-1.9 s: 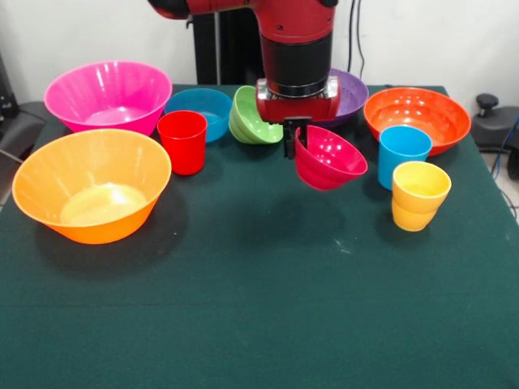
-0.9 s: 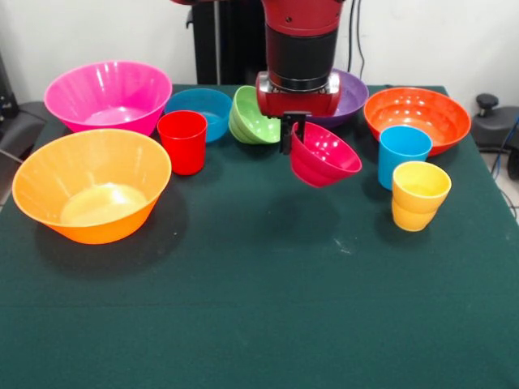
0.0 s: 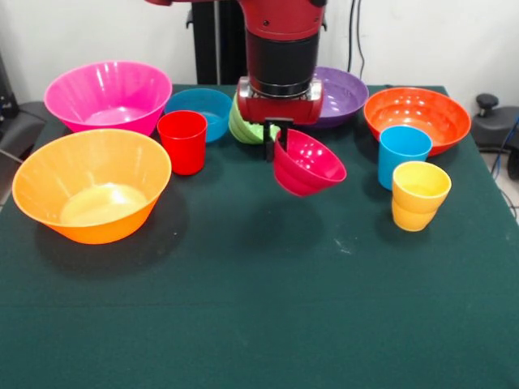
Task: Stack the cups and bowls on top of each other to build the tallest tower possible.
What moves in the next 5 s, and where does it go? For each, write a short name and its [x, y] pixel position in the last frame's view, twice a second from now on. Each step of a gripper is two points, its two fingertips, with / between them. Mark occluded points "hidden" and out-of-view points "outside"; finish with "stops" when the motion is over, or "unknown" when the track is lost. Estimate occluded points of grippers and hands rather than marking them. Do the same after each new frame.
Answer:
small crimson bowl: [307, 163] [291, 175] [283, 182] [282, 184] [280, 182] [276, 181] [274, 183] [273, 185] stops
gripper: [279, 161]/[279, 161] [261, 172]/[261, 172] [254, 180]/[254, 180] [252, 182]/[252, 182] [250, 180]/[250, 180] [246, 178]/[246, 178] [244, 181]/[244, 181] [243, 182]/[243, 182] stops

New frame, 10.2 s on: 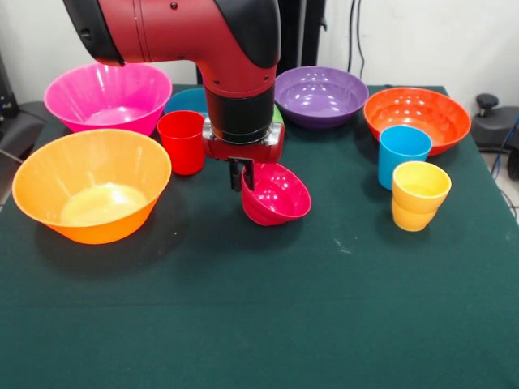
small crimson bowl: [274, 194] [274, 194] [270, 191] [265, 188] stops
gripper: [246, 191]/[246, 191] [247, 191]/[247, 191] [243, 189]/[243, 189] [235, 185]/[235, 185] stops

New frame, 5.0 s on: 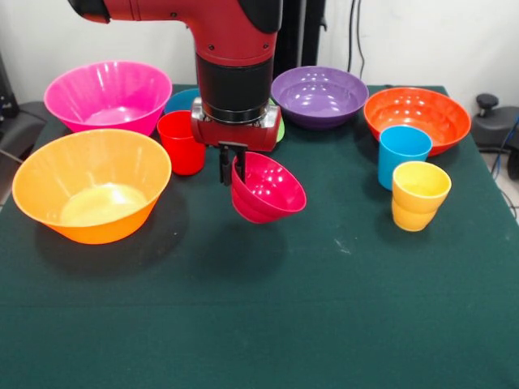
small crimson bowl: [266, 188] [270, 186] [277, 182] [276, 178] [275, 178] [275, 179] [275, 179] [274, 179] [273, 178] [270, 175] [268, 174]
gripper: [236, 185]/[236, 185] [239, 185]/[239, 185] [247, 180]/[247, 180] [246, 176]/[246, 176] [246, 176]/[246, 176] [246, 177]/[246, 177] [246, 177]/[246, 177] [245, 177]/[245, 177] [244, 175]/[244, 175] [241, 172]/[241, 172] [238, 171]/[238, 171]

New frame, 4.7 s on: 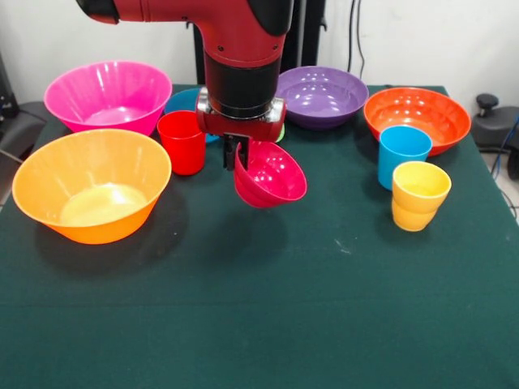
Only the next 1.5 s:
small crimson bowl: [268, 173] [268, 174] [288, 173] [301, 171]
gripper: [239, 171]/[239, 171] [238, 171]/[238, 171] [258, 170]/[258, 170] [272, 170]/[272, 170]

